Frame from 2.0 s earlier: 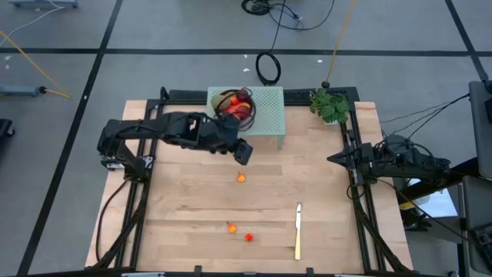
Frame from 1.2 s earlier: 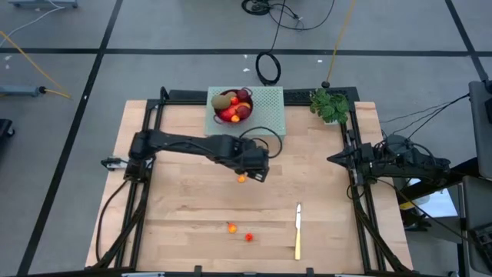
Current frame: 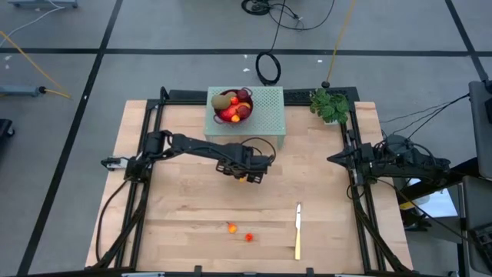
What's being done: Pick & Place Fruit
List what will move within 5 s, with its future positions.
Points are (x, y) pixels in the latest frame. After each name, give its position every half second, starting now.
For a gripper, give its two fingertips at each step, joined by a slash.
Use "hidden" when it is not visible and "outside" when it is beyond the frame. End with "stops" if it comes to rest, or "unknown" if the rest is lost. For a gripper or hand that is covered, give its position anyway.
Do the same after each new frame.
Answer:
robot's left gripper: (233, 173)/(246, 178) (233, 172)/(246, 176) (235, 178)/(247, 180) (236, 177)/(244, 179) (237, 176)/(242, 178) (239, 153)/(243, 155) (227, 119)/(231, 120) (229, 107)/(233, 108) (232, 109)/(236, 111) (230, 107)/(235, 110) (227, 109)/(232, 113)

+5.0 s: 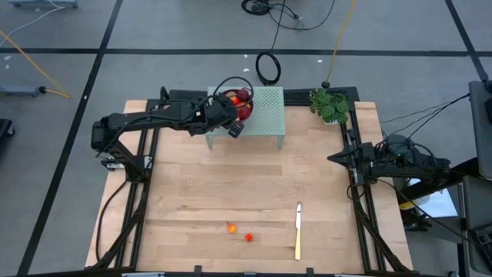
robot's left gripper: (227, 109)/(232, 113) (226, 107)/(234, 114) (228, 105)/(237, 112) (236, 115)/(246, 123) (238, 156)/(247, 162) (234, 204)/(243, 210) (225, 233)/(237, 235) (228, 246)/(239, 244) (233, 236)/(243, 233) (231, 230)/(241, 226) (227, 233)/(238, 229)

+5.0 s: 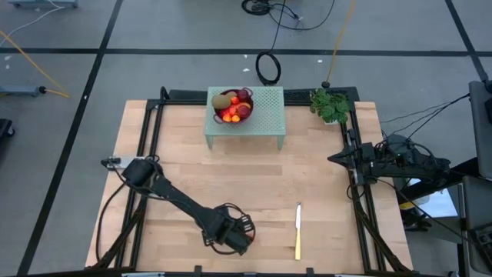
robot's left gripper: (227, 233)/(238, 229) (228, 230)/(239, 226) (227, 229)/(237, 226) (230, 228)/(234, 226) (239, 218)/(243, 217) (246, 170)/(250, 170) (227, 113)/(232, 114) (225, 101)/(230, 102) (233, 102)/(237, 104) stops

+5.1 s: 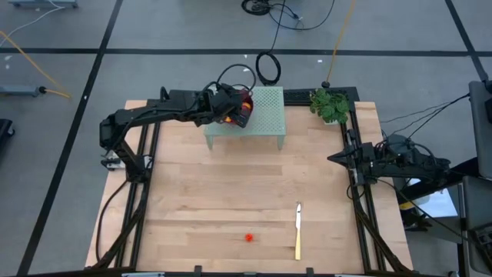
robot's left gripper: (232, 101)/(239, 106) (230, 97)/(239, 102) (244, 136)/(250, 139) (262, 188)/(264, 189) (259, 242)/(259, 242) (250, 242)/(250, 242) (250, 248)/(250, 248) (248, 244)/(251, 247) (242, 235)/(253, 247) (244, 238)/(253, 251) (244, 233)/(253, 245)

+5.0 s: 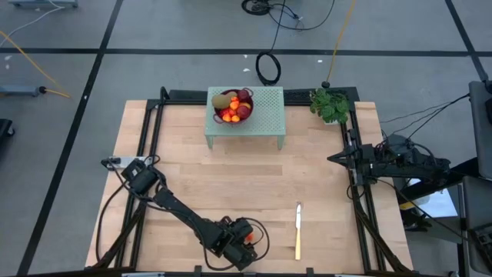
small red fruit: (249, 237) (249, 237) (249, 237) (249, 236) (255, 223) (257, 176) (244, 124) (233, 94) (230, 89) hidden hidden
robot's left gripper: (244, 233)/(253, 245) (247, 228)/(255, 241) (248, 228)/(255, 240) (250, 234)/(252, 238) (256, 225)/(258, 228) (263, 175)/(265, 179) (246, 116)/(249, 120) (235, 89)/(239, 93) (232, 85)/(236, 88) (235, 90)/(238, 93) (234, 92)/(237, 96)

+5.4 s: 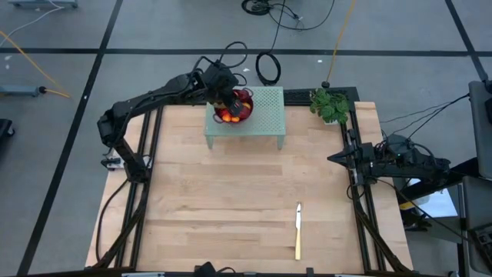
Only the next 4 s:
robot's left gripper: (235, 93)/(238, 97) (234, 91)/(239, 98) (235, 90)/(240, 96) (234, 88)/(239, 95) (231, 88)/(236, 95) (231, 88)/(236, 95) (229, 86)/(235, 93) (230, 85)/(235, 91) (227, 73)/(233, 80)

